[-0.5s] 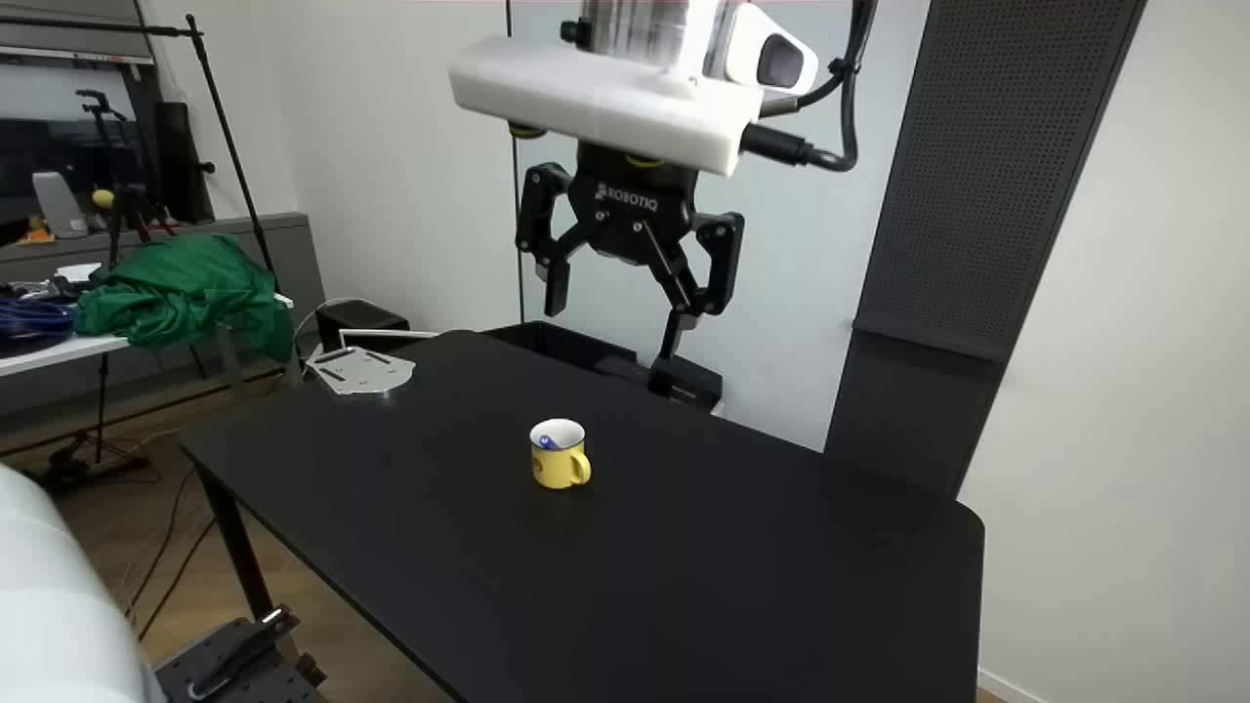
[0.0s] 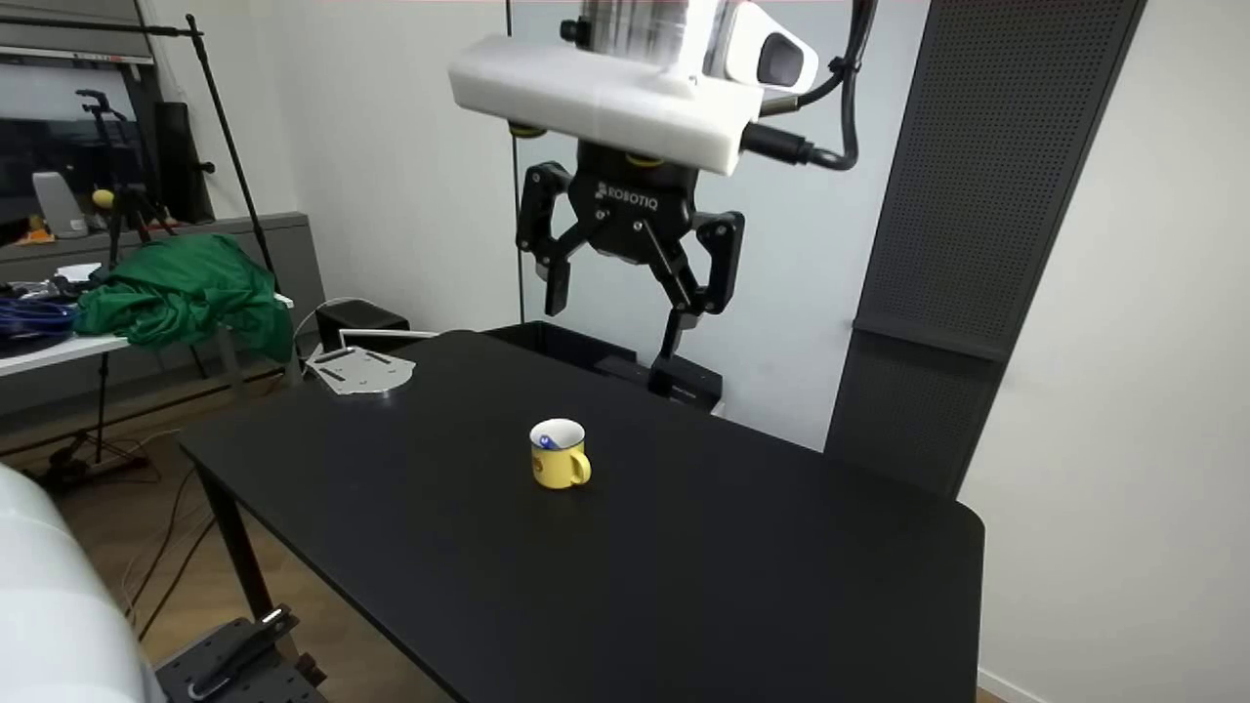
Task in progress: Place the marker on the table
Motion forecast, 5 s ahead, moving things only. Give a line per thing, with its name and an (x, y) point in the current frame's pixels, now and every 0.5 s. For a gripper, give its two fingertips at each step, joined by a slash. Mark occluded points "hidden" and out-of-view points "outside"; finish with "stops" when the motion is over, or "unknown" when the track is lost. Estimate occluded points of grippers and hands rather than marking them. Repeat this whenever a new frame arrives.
grey marker with blue cap: (553, 449) (553, 449) (553, 449) (553, 449) (553, 449) (553, 449) (553, 449) (554, 448) (560, 440) (554, 416) (549, 392)
gripper: (667, 349)/(563, 312) (668, 354)/(567, 321) (636, 394)/(554, 381) (582, 405)/(511, 404) (600, 400)/(532, 401) (594, 423)/(536, 418) (567, 436)/(515, 428) (563, 442)/(521, 435) (561, 438)/(545, 435) (561, 434)/(551, 432) (547, 388)/(537, 386)

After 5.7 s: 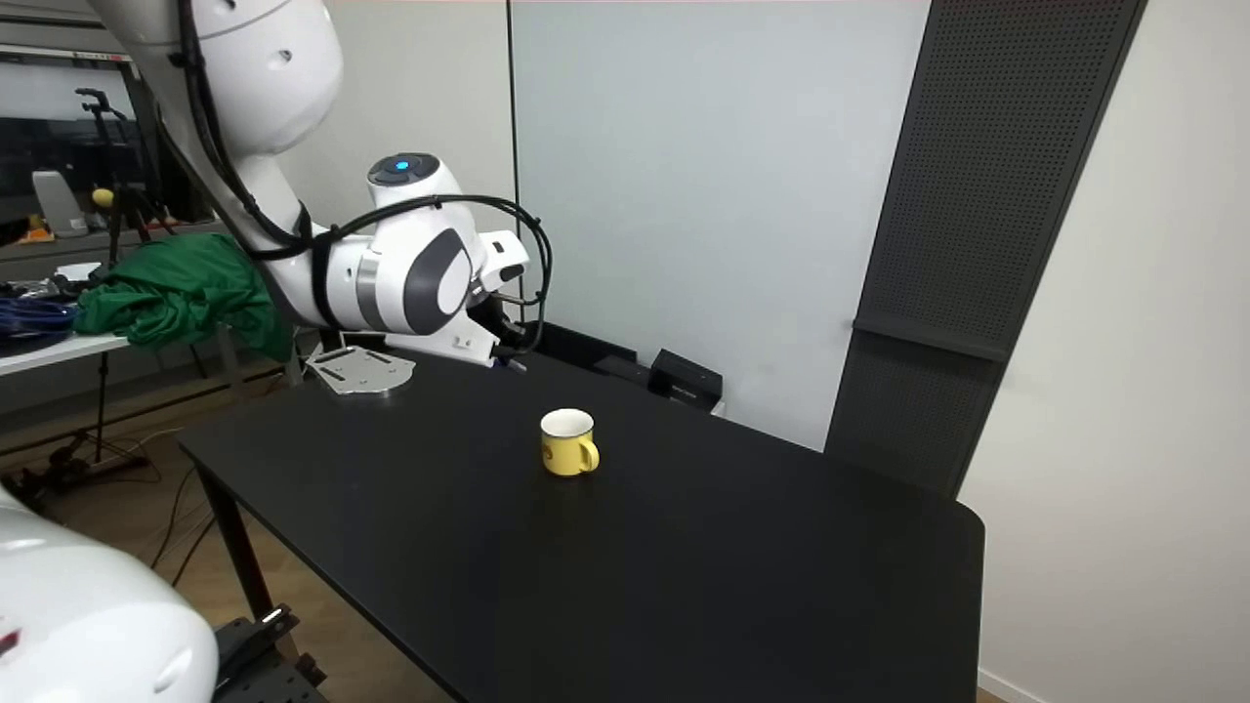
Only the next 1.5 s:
grey marker with blue cap: (506, 359) (487, 392) hidden (551, 510)
gripper: (506, 358)/(494, 356) (488, 390)/(477, 388) (538, 420)/(526, 416) (578, 442)/(544, 429)

